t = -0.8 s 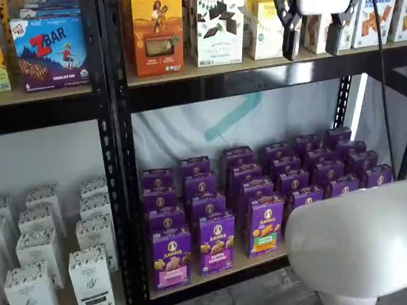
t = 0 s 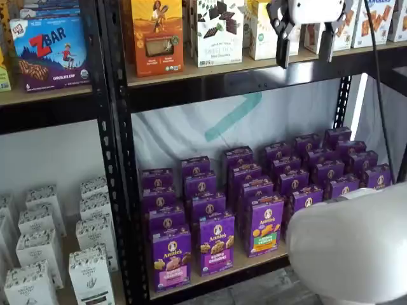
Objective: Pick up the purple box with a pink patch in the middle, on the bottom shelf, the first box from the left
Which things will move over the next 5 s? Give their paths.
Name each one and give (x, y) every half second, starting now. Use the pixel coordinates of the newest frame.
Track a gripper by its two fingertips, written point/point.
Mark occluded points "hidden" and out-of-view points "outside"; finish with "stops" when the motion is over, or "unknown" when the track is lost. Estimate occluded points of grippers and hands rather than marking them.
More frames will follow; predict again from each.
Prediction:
white gripper with black fingers: (284, 68)/(327, 62) (272, 95)/(314, 89) (261, 123)/(301, 116) (247, 151)/(284, 147) (235, 177)/(270, 171) (223, 202)/(256, 196) (211, 225)/(245, 218) (202, 240)/(236, 233) (197, 247)/(229, 239) (191, 247)/(222, 240) (186, 243)/(216, 235)

